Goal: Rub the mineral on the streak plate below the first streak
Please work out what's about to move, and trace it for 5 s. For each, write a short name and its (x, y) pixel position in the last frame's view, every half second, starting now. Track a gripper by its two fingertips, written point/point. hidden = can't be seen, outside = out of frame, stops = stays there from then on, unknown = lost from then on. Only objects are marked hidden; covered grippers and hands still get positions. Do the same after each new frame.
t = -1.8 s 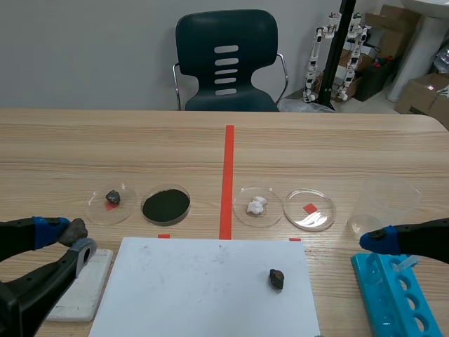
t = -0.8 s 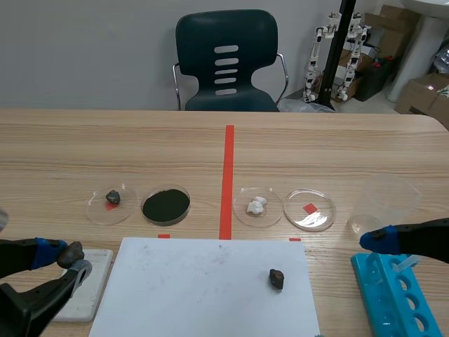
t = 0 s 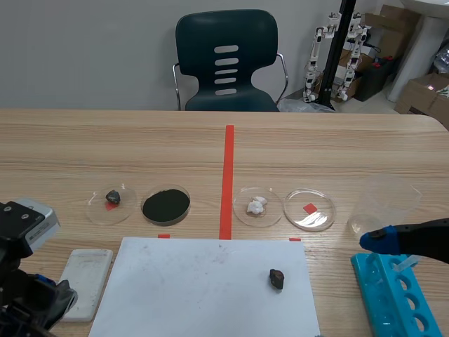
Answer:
robot's left gripper: (54, 289)/(67, 294) (64, 272)/(77, 273) (61, 277)/(75, 277) (58, 288)/(72, 288) (67, 296)/(81, 295) (65, 297)/(79, 296) (83, 292)/(96, 291) (37, 290)/(53, 289) (79, 291)/(92, 290) (43, 291)/(57, 290) (71, 293)/(82, 293)

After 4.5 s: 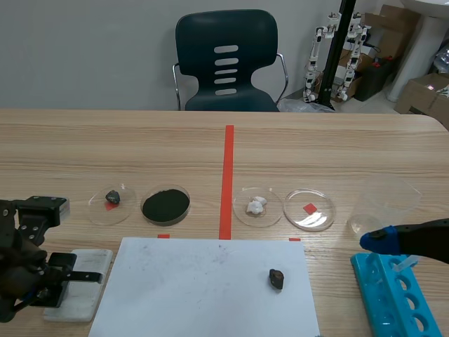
dark brown mineral: hidden hidden hidden hidden hidden hidden hidden (86, 210) (102, 225) (121, 244) (120, 244)
robot's left gripper: (43, 291)/(57, 290) (71, 293)/(82, 293) (52, 294)/(65, 294) (63, 296)/(75, 295) (76, 296)/(87, 296) outside/(13, 296) (14, 272)/(28, 272) (71, 210)/(84, 213) (117, 234)/(129, 241) (120, 242)/(131, 249) (120, 243)/(131, 250)

